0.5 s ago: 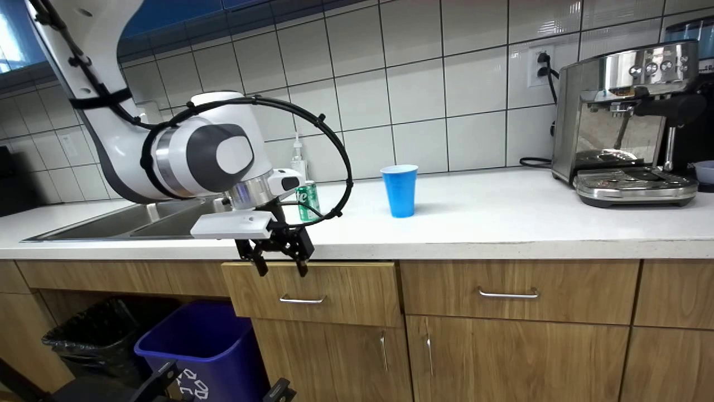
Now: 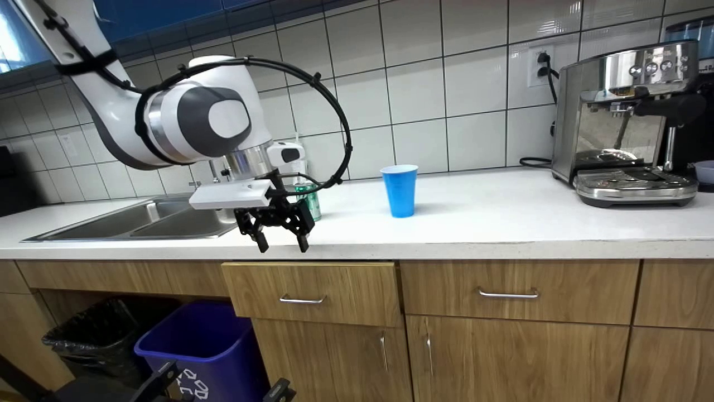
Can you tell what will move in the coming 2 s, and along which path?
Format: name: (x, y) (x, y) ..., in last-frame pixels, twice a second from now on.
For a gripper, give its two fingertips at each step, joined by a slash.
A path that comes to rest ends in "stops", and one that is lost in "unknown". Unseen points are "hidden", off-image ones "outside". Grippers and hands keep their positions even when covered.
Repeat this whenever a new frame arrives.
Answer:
gripper: (304, 249)/(266, 251) (306, 227)/(269, 228) (308, 212)/(270, 213) stops

